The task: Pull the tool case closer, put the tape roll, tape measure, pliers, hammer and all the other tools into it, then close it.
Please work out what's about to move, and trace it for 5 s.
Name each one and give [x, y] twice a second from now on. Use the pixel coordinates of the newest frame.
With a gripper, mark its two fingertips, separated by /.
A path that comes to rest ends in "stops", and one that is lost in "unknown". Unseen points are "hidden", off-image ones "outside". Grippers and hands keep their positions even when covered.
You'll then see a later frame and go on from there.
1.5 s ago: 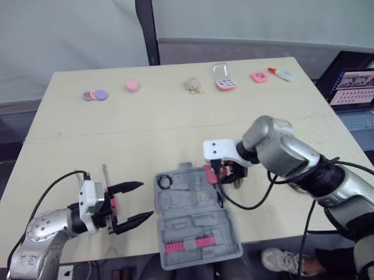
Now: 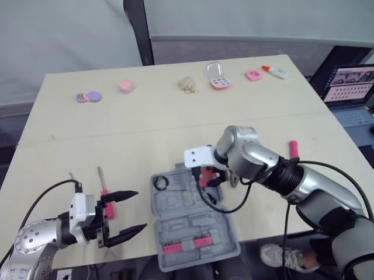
pink and black pliers: [237, 167] [237, 167] [237, 167] [237, 167] [237, 167] [238, 167] [239, 167] [241, 168] stops
black tape roll: [161, 183] [161, 183] [161, 183] [161, 183] [161, 183] [162, 183] [163, 182] [165, 182] [168, 181] stops
left gripper: [138, 192]/[147, 224] [138, 193]/[147, 224] [137, 193]/[146, 224] [136, 193]/[145, 225] [135, 194]/[143, 226] [137, 193]/[145, 224] [140, 190]/[150, 220] [143, 188]/[154, 216] [141, 188]/[153, 212] [130, 194]/[144, 218] [131, 194]/[146, 219]
right gripper: [203, 169]/[207, 185] [204, 169]/[206, 180] [204, 170]/[205, 175] [205, 167]/[204, 175] [204, 167]/[202, 180] [208, 169]/[205, 182] [216, 169]/[213, 183] [226, 176]/[223, 190] [245, 205]/[240, 219] [258, 208]/[252, 220] [259, 215]/[252, 227]

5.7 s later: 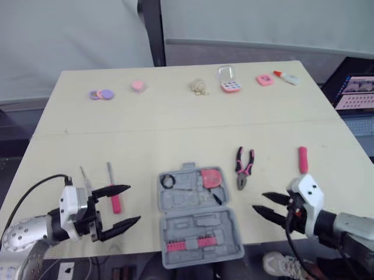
pink tape measure: [211, 178] [208, 178] [206, 178] stops
pink and black pliers: [244, 168] [241, 167] [238, 167] [236, 167] [234, 166] [234, 165] [246, 160] [244, 162] [218, 180] [201, 191] [193, 194]
black tape roll: [168, 181] [165, 182] [163, 182] stops
left gripper: [131, 186]/[141, 216] [146, 173]/[152, 203] [147, 173]/[155, 203] [149, 173]/[158, 203] [151, 173]/[160, 203] [153, 174]/[162, 203] [152, 173]/[160, 202] [147, 175]/[154, 204] [140, 183]/[146, 213] [132, 191]/[138, 221] [125, 197]/[131, 228]
right gripper: [262, 194]/[252, 206] [247, 165]/[235, 178] [244, 168]/[232, 178] [241, 171]/[228, 177] [239, 173]/[227, 177] [238, 174]/[230, 176] [250, 171]/[245, 174] [255, 172]/[252, 176] [234, 181]/[233, 186] [218, 187]/[219, 193] [209, 189]/[210, 195]

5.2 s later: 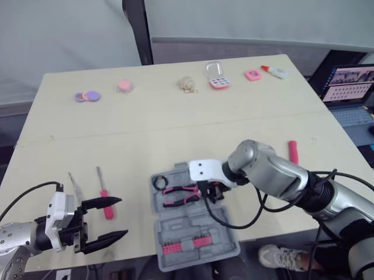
pink and black pliers: [189, 195] [183, 199] stops
left gripper: [122, 199]/[129, 230] [124, 199]/[130, 230] [127, 199]/[134, 230] [130, 199]/[136, 229] [132, 197]/[139, 228] [134, 194]/[140, 225] [135, 192]/[142, 223] stops
right gripper: [205, 190]/[206, 196] [198, 193]/[199, 198] [195, 194]/[196, 200] [194, 190]/[196, 205] [191, 187]/[194, 205] [187, 188]/[188, 197] [183, 188]/[183, 191] [182, 190]/[183, 192] [181, 191]/[182, 194] stops

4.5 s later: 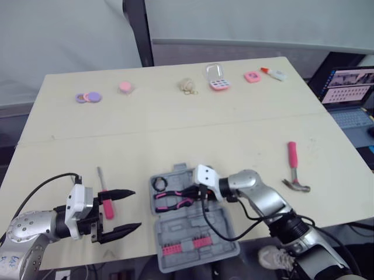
left gripper: [136, 192]/[142, 223] [137, 192]/[143, 223] [139, 192]/[144, 223] [140, 192]/[146, 223] [142, 191]/[148, 222] [141, 196]/[148, 225] [137, 206]/[146, 233] [136, 207]/[147, 234] [138, 206]/[150, 232] stops
right gripper: [181, 191]/[181, 194] [180, 192]/[181, 195] [180, 194]/[181, 197] [182, 193]/[183, 196] [192, 190]/[192, 193] [217, 193]/[214, 201] [253, 205]/[244, 221] [273, 208]/[261, 229] [276, 207]/[263, 228] [274, 208]/[262, 229] [273, 208]/[261, 229]

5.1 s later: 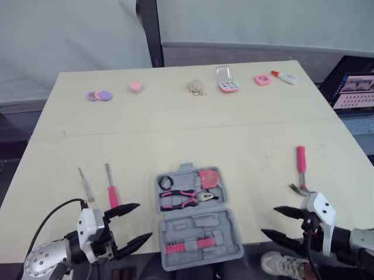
left gripper: [140, 204]/[153, 233] [138, 201]/[152, 228] [132, 200]/[146, 228] [129, 200]/[144, 228] [127, 199]/[141, 223] [122, 194]/[134, 205] [137, 207]/[138, 208] [148, 209]/[149, 210] [162, 213]/[164, 214] [164, 212]/[165, 213] [166, 210]/[167, 212]
right gripper: [273, 208]/[261, 229] [273, 211]/[261, 232] [273, 210]/[260, 232] [272, 208]/[260, 230] [270, 206]/[259, 227] [263, 204]/[258, 219] [252, 209]/[252, 211] [246, 209]/[246, 211] [237, 207]/[237, 209] [232, 205]/[232, 207] [227, 204]/[227, 206]

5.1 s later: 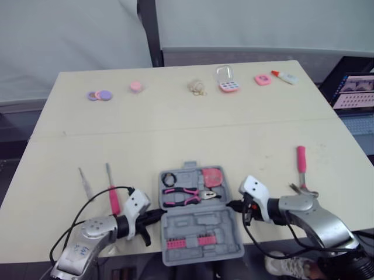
pink tape measure: [213, 177] [212, 172] [211, 167] [210, 163] stops
pink and black pliers: [189, 196] [189, 190] [189, 184] [189, 179] stops
grey tool case: [199, 214] [198, 207] [198, 200] [197, 195] [196, 193] stops
black tape roll: [169, 179] [169, 174] [169, 169] [169, 164] [169, 163] stops
left gripper: [166, 210]/[167, 212] [166, 203]/[167, 205] [166, 197]/[167, 198] [165, 191]/[167, 192] [165, 189]/[167, 190] [165, 188]/[167, 189] [158, 189]/[160, 190] [145, 188]/[146, 190] [126, 198]/[132, 201] [116, 204]/[128, 208] [105, 211]/[124, 216]
right gripper: [226, 204]/[226, 205] [225, 197]/[225, 199] [224, 191]/[224, 193] [223, 186]/[223, 188] [222, 185]/[222, 186] [222, 183]/[222, 185] [230, 185]/[230, 186] [248, 191]/[248, 193] [261, 199]/[259, 205] [264, 196]/[259, 210] [267, 192]/[258, 214]

